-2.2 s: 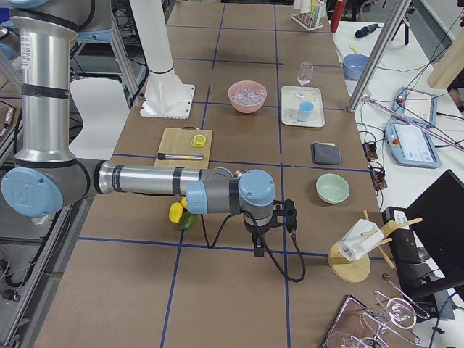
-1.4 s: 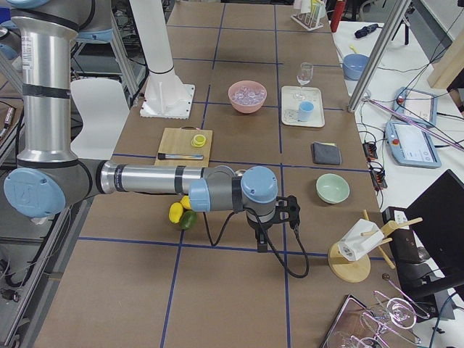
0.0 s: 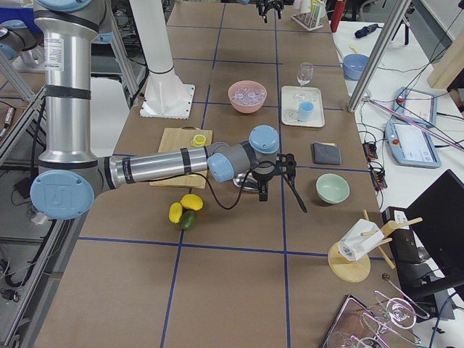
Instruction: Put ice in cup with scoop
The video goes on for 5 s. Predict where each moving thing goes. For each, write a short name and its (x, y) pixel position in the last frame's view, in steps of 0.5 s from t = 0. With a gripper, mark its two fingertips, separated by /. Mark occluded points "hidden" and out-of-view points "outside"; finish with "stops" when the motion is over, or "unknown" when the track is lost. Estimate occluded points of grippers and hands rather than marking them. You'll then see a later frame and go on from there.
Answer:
metal scoop: (245, 181) (245, 181) (245, 181) (245, 181) (245, 181) (247, 177) (254, 166) (265, 150) (273, 137) (274, 128) (274, 120)
robot's left gripper: (279, 20)/(266, 24) (275, 29)/(261, 32) (273, 32)/(259, 34) stops
robot's right gripper: (262, 176)/(263, 198) (248, 156)/(245, 175) (230, 158)/(226, 174) (224, 169)/(220, 185) (223, 173)/(220, 184) (222, 175)/(221, 179) (230, 163)/(229, 167) (243, 146)/(243, 150) (249, 142)/(249, 146) (247, 146)/(248, 150) (251, 131)/(254, 134)

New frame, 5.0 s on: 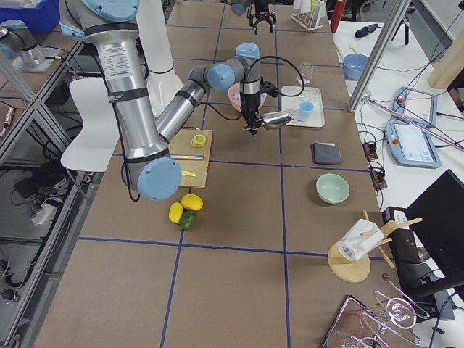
metal scoop: (274, 120) (271, 114) (268, 108) (261, 103) (251, 98) (249, 95) (248, 92) (249, 90) (251, 89) (253, 88) (255, 87)
robot's left gripper: (271, 34)/(257, 36) (270, 34)/(256, 36) (270, 35)/(256, 36) (265, 46)/(250, 47) (260, 65)/(245, 66) (253, 79)/(238, 79) (254, 85)/(239, 85) (257, 86)/(242, 87) (257, 87)/(242, 87) stops
robot's right gripper: (251, 133)/(253, 136) (250, 122)/(253, 124) (251, 117)/(255, 118) (251, 116)/(255, 116) (248, 115)/(252, 115) (247, 112)/(251, 112) (248, 109)/(253, 109) (248, 108)/(252, 108) (248, 102)/(253, 102) (252, 94)/(257, 94) (254, 94)/(258, 94)

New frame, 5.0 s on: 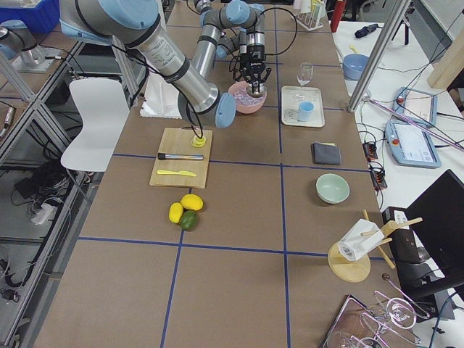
metal scoop: (255, 87) (253, 88) (252, 88) (251, 89) (250, 89) (249, 90) (248, 92) (248, 94) (248, 95) (249, 97) (250, 99)
robot's right gripper: (253, 94)/(258, 94) (254, 94)/(259, 94) (252, 92)/(257, 92) (251, 89)/(255, 89) (252, 89)/(256, 89) (249, 92)/(254, 91) (249, 94)/(253, 93) (250, 96)/(254, 96) (252, 101)/(256, 100) (253, 107)/(257, 106) (254, 113)/(258, 112)

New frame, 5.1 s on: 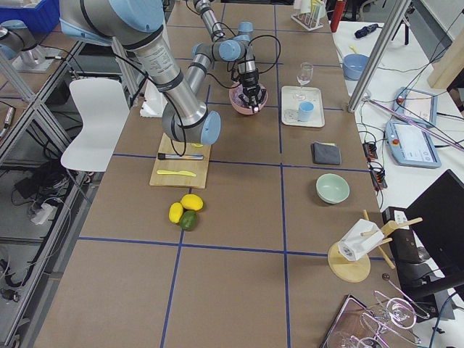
metal scoop: (250, 99) (250, 100) (251, 101) (252, 101) (253, 101) (254, 101) (254, 100) (259, 99) (266, 96) (276, 95) (287, 94)
robot's left gripper: (252, 89)/(237, 89) (253, 89)/(237, 89) (253, 88)/(237, 88) (253, 88)/(237, 88) (253, 88)/(238, 88) (253, 88)/(238, 88) (253, 88)/(238, 88) (253, 88)/(238, 88) (254, 87)/(238, 87) (256, 79)/(241, 80) (271, 59)/(257, 63)
robot's right gripper: (254, 113)/(258, 113) (254, 115)/(258, 115) (253, 119)/(257, 118) (254, 121)/(258, 121) (254, 122)/(258, 121) (254, 122)/(258, 121) (254, 121)/(258, 121) (254, 120)/(258, 120) (260, 117)/(264, 117) (267, 115)/(271, 116) (276, 113)/(280, 114)

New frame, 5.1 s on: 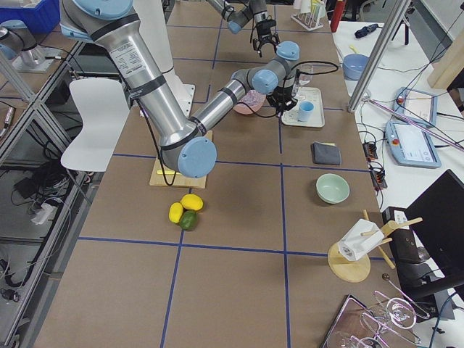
metal scoop: (289, 94) (294, 94) (299, 95) (301, 96) (301, 98) (301, 100) (301, 101) stops
robot's left gripper: (275, 54)/(261, 58) (286, 38)/(274, 44) (291, 26)/(281, 33) (289, 21)/(280, 28) (287, 20)/(278, 27) stops
robot's right gripper: (277, 113)/(281, 114) (280, 114)/(284, 116) (282, 112)/(286, 114) (286, 115)/(290, 117) (285, 115)/(288, 116) (285, 111)/(288, 113) (285, 116)/(289, 117) (287, 115)/(291, 116) (291, 113)/(295, 115) (293, 113)/(298, 114) (296, 111)/(301, 112)

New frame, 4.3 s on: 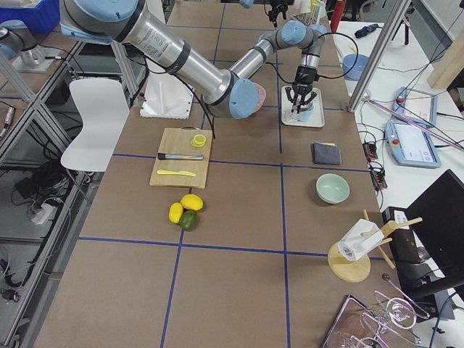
metal scoop: (302, 103) (303, 103) (304, 103) (306, 105) (308, 108) (312, 123) (317, 139) (308, 151) (292, 162) (276, 172) (264, 177)
robot's left gripper: (284, 21)/(276, 28) (284, 21)/(276, 28) (283, 21)/(275, 28) (283, 21)/(275, 28) (283, 21)/(275, 28) (284, 21)/(275, 27) (285, 19)/(275, 25) (285, 17)/(276, 23) (281, 15)/(274, 22) (279, 7)/(274, 15) (283, 1)/(278, 9)
robot's right gripper: (292, 113)/(297, 114) (294, 112)/(299, 113) (298, 112)/(303, 112) (300, 112)/(304, 113) (298, 124)/(303, 125) (297, 140)/(301, 142) (294, 152)/(298, 155) (276, 165)/(278, 169) (247, 173)/(248, 177) (241, 177)/(242, 182) (236, 181)/(237, 185)

